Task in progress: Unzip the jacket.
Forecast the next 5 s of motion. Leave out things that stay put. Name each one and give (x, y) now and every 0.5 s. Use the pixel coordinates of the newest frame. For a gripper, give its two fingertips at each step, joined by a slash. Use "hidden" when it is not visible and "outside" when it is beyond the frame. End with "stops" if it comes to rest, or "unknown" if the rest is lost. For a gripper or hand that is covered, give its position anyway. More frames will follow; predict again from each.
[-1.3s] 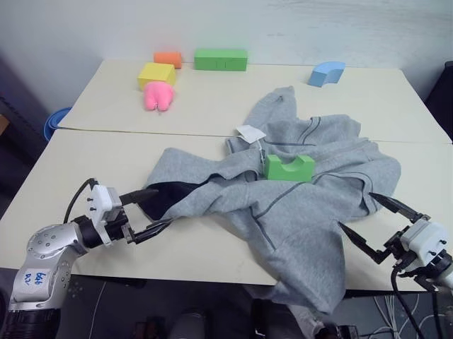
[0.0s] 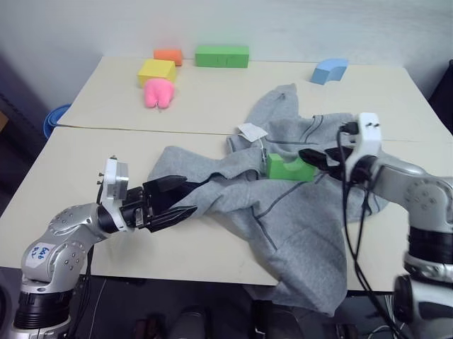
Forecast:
green arch block: (291, 168) (305, 164) (396, 176) hidden hidden hidden hidden hidden hidden hidden hidden
gray hooded jacket: (290, 189) (295, 188) (295, 188) (294, 187) (296, 188) (298, 189) (297, 189) (296, 193) (295, 203) (294, 210) (294, 210)
left gripper: (188, 179)/(197, 208) (189, 180)/(200, 209) (196, 178)/(207, 208) (205, 179)/(216, 212) (216, 188)/(223, 223) (227, 197)/(229, 235) (240, 210)/(241, 230) (225, 209)/(225, 215) (196, 196)/(196, 201) (178, 200)/(178, 209) (199, 177)/(204, 197)
right gripper: (298, 152)/(324, 150) (304, 158)/(313, 154) outside outside outside (372, 223)/(383, 190) (375, 217)/(380, 200) (364, 239)/(367, 233) (338, 283)/(341, 275) (312, 285)/(318, 272) (283, 232)/(292, 221)

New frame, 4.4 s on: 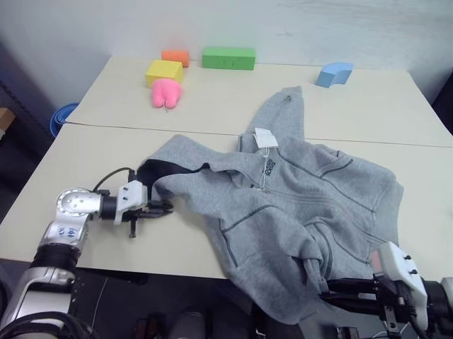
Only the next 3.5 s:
gray hooded jacket: (294, 210) (294, 210) (295, 210) (295, 210) (293, 210) (289, 209) (281, 209) (276, 209)
left gripper: (173, 205)/(173, 211) (195, 182)/(199, 199) (216, 159)/(224, 187) (231, 155)/(239, 186) (236, 167)/(243, 195) (230, 176)/(236, 203) (216, 179)/(222, 206) (193, 186)/(198, 213)
right gripper: (318, 296)/(323, 282) (289, 242)/(297, 231) (261, 189)/(271, 180) (254, 164)/(262, 158) (286, 157)/(289, 155) (364, 168)/(367, 165) (427, 194)/(430, 189) (417, 201)/(452, 185)

